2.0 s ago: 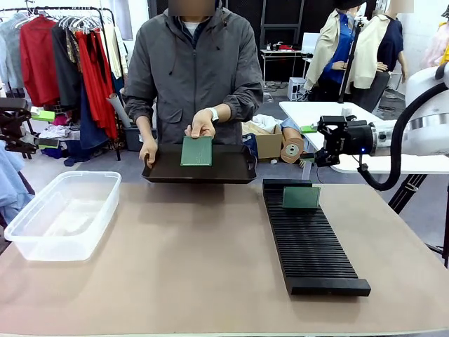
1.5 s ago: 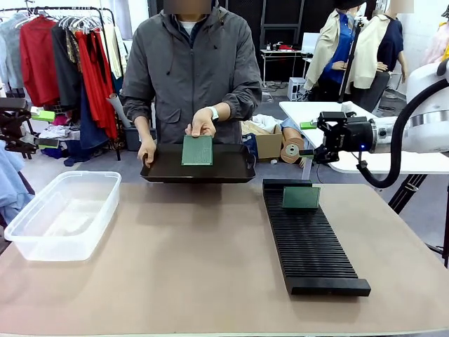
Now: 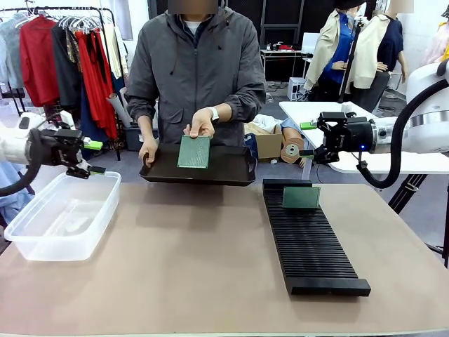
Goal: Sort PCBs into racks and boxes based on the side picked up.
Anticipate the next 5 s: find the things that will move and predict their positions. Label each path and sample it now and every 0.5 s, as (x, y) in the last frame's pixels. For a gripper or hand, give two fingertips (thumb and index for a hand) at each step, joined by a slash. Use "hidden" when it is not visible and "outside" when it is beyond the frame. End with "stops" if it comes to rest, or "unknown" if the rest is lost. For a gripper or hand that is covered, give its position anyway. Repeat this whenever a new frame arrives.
hand on the right: (193, 137)/(190, 140) (195, 138)/(193, 141) (196, 139)/(193, 142) (194, 140)/(192, 143) (194, 141)/(191, 143) (195, 141)/(191, 144) (195, 142)/(192, 144) (196, 142)/(192, 144) (196, 142)/(193, 144) (201, 143)/(198, 146) (224, 148)/(223, 154)
robot's left gripper: (102, 148)/(107, 171) (123, 148)/(130, 168) (148, 151)/(153, 170) (167, 146)/(170, 165) (184, 151)/(187, 168) (196, 156)/(198, 172) (199, 156)/(200, 168) (202, 157)/(202, 161) stops

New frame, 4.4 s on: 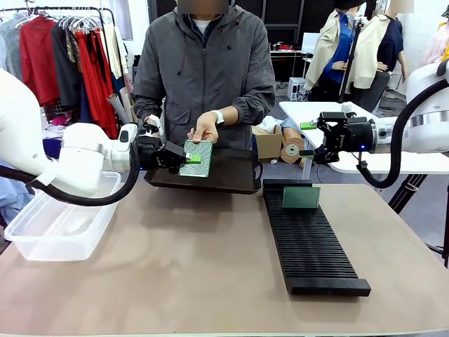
green circuit board: (196, 158) (196, 158) (196, 158) (196, 158) (196, 158) (194, 154) (177, 134) (131, 139) (85, 144) (79, 160) (72, 175)
hand on the right: (196, 142)/(193, 144) (220, 147)/(218, 152) (244, 152)/(244, 160) (255, 160)/(258, 166) (256, 159)/(251, 167) (255, 159)/(250, 168) (255, 159)/(251, 168) (256, 159)/(252, 167) (253, 157)/(249, 165) (258, 157)/(253, 166) (262, 158)/(257, 166)
robot's left gripper: (202, 159)/(202, 159) (202, 159)/(202, 159) (202, 158)/(202, 159) (202, 158)/(202, 159) (202, 158)/(202, 159) (201, 154)/(201, 155) (184, 135)/(184, 136) (141, 142)/(141, 142) (94, 148)/(93, 148) (80, 157)/(79, 157) (77, 180)/(76, 180)

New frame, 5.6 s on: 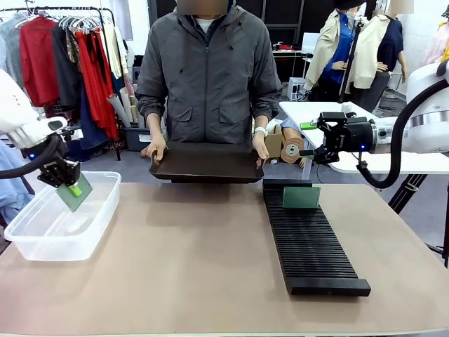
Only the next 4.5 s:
green circuit board: (73, 191) (76, 204) (78, 210) (81, 215) (81, 219) stops
robot's left gripper: (78, 195)/(77, 196) (80, 210)/(80, 210) (83, 216)/(82, 216) (87, 214)/(81, 217) (89, 200)/(72, 206) (91, 185)/(68, 192) (91, 186)/(67, 194) (94, 186)/(71, 194) (103, 148)/(92, 167) (99, 126)/(102, 151)

